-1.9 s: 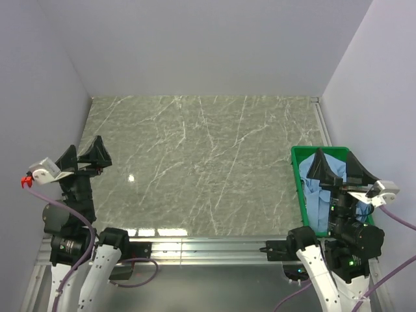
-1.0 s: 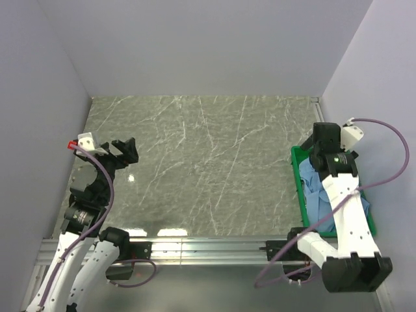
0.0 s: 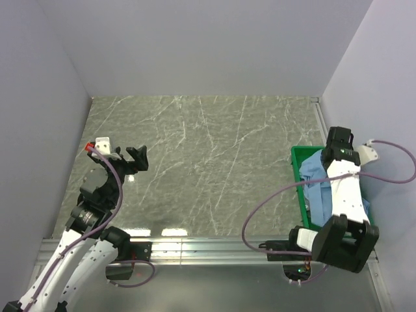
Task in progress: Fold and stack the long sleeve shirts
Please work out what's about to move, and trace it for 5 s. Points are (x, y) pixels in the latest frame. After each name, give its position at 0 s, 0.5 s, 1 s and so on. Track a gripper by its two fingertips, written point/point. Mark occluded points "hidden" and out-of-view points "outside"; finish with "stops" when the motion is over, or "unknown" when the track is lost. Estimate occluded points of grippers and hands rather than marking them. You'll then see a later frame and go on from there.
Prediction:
light blue long sleeve shirt: (330, 188) (328, 105) (217, 63) (192, 95) (175, 133) (170, 144) (171, 144) (175, 142) (188, 141) (186, 146) (186, 146)
robot's left gripper: (120, 147)/(145, 146) (119, 147)/(144, 145) (117, 147)/(142, 144) (116, 147)/(140, 144) (129, 150)/(152, 145) (149, 136)/(170, 133) (172, 137)/(178, 137) (205, 137)/(208, 139) (223, 189)/(234, 203) (168, 153)/(189, 150) (149, 172)/(168, 162)
robot's right gripper: (334, 171)/(334, 171) (315, 75)/(315, 75) (214, 30)/(214, 30) (200, 102)/(214, 95) (229, 143)/(246, 140) (218, 154)/(234, 150) (224, 161)/(240, 157) (240, 151)/(258, 149) (255, 151)/(273, 153) (229, 144)/(248, 146) (221, 169)/(238, 169)

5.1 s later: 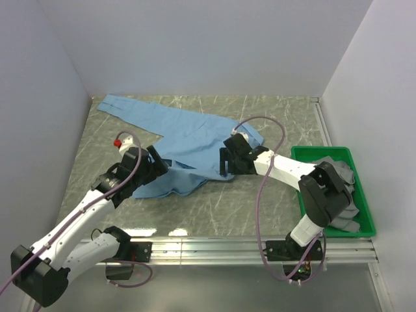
light blue long sleeve shirt: (187, 146) (192, 149) (192, 150) (188, 135) (182, 130) (171, 145) stops
robot's left gripper: (148, 175)/(166, 165) (144, 184)/(160, 170) (153, 182)/(163, 172) (149, 152)/(149, 152) (144, 104)/(144, 104) (122, 186)/(136, 169) (136, 158)/(152, 145) (151, 135)/(163, 124) (157, 134)/(164, 127) (166, 123)/(170, 119) (169, 122)/(169, 122)
robot's right gripper: (224, 172)/(241, 171) (240, 182)/(257, 182) (239, 180)/(255, 181) (234, 167)/(243, 169) (231, 139)/(242, 142) (234, 148)/(248, 150) (214, 140)/(228, 139) (224, 154)/(238, 153) (226, 155)/(241, 154) stops

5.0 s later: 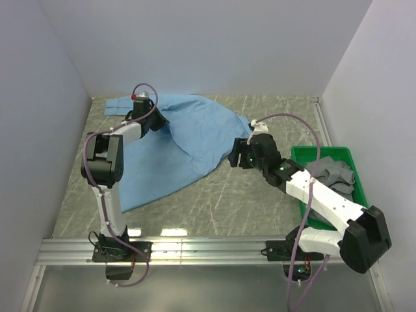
light blue long sleeve shirt: (170, 146) (173, 146) (182, 152) (189, 158) (192, 161) (191, 161) (193, 152) (193, 151) (193, 152) stops
robot's left gripper: (169, 122)/(169, 122) (211, 100)/(211, 100) (259, 192)/(259, 193) (242, 187)/(251, 207) (163, 148)/(180, 141) (143, 159)/(156, 147) (147, 135)/(160, 125) (144, 137)/(158, 126) (129, 158)/(143, 146) (133, 160)/(144, 152) (131, 165)/(140, 159)
robot's right gripper: (229, 156)/(243, 156) (251, 141)/(266, 142) (282, 139)/(297, 145) (271, 141)/(287, 146) (237, 154)/(251, 157) (232, 169)/(245, 173) (238, 172)/(250, 178) (233, 173)/(246, 175) (220, 173)/(236, 169) stops

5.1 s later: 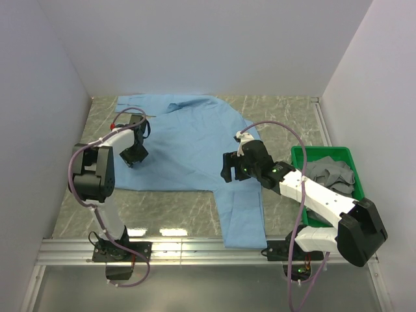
light blue long sleeve shirt: (192, 155) (191, 156) (191, 156) (191, 156) (190, 156) (189, 158) (187, 161) stops
robot's left gripper: (131, 167)/(140, 161) (131, 169)/(140, 163) (131, 172)/(139, 166) (135, 170)/(135, 170) (125, 172)/(125, 172) (122, 198)/(125, 191) (124, 189)/(137, 172) (136, 205)/(147, 191) (140, 210)/(147, 198) (130, 187)/(142, 169) (128, 184)/(137, 171)
robot's right gripper: (222, 174)/(238, 169) (222, 174)/(238, 169) (221, 175)/(237, 170) (221, 174)/(237, 170) (221, 175)/(237, 170) (221, 175)/(237, 171) (220, 171)/(237, 167) (222, 168)/(239, 167) (231, 162)/(246, 165) (230, 149)/(245, 154) (238, 159)/(251, 166)

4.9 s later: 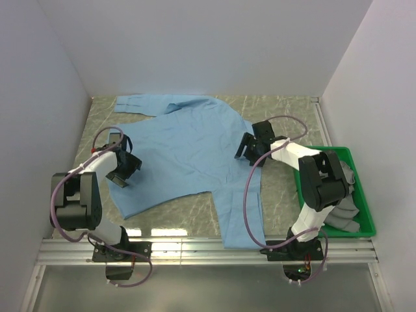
light blue long sleeve shirt: (187, 161) (186, 166) (185, 168) (185, 168) (187, 164) (193, 155) (195, 154) (195, 154) (194, 154) (195, 156) (197, 159)
robot's left gripper: (127, 184)/(138, 170) (126, 193)/(136, 179) (120, 178)/(131, 164) (122, 187)/(133, 173) (120, 178)/(132, 166) (131, 145)/(142, 134) (122, 161)/(134, 148) (118, 189)/(126, 177) (122, 185)/(125, 180) (126, 187)/(126, 187) (132, 199)/(133, 198)
robot's right gripper: (236, 157)/(249, 163) (240, 167)/(253, 175) (230, 146)/(244, 149) (217, 138)/(230, 142) (227, 133)/(239, 140) (241, 126)/(253, 135) (236, 134)/(249, 141) (233, 165)/(247, 171) (233, 163)/(247, 169) (247, 161)/(260, 169) (252, 160)/(266, 168)

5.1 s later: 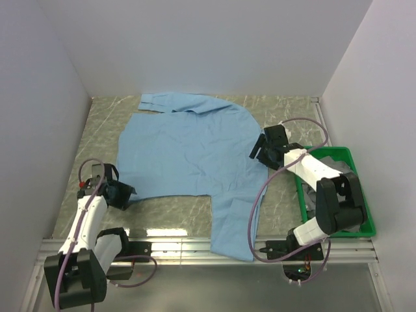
light blue long sleeve shirt: (198, 161) (198, 161) (198, 161) (198, 161) (198, 161) (198, 161) (198, 160) (198, 159) (197, 152) stops
robot's left gripper: (131, 203)/(135, 193) (121, 185)/(132, 167) (124, 205)/(133, 186) (127, 210)/(133, 196) (129, 203)/(130, 202) (129, 203)/(130, 201) (126, 199)/(127, 198) (123, 194)/(123, 194) (117, 179)/(117, 179) (119, 169)/(120, 168) (118, 168)/(121, 164)
robot's right gripper: (252, 157)/(266, 164) (247, 162)/(262, 168) (256, 178)/(271, 185) (260, 185)/(275, 192) (258, 192)/(272, 198) (257, 192)/(267, 197) (261, 194)/(261, 194) (267, 187)/(267, 187) (264, 172)/(264, 172) (262, 164)/(262, 164) (261, 158)/(263, 159)

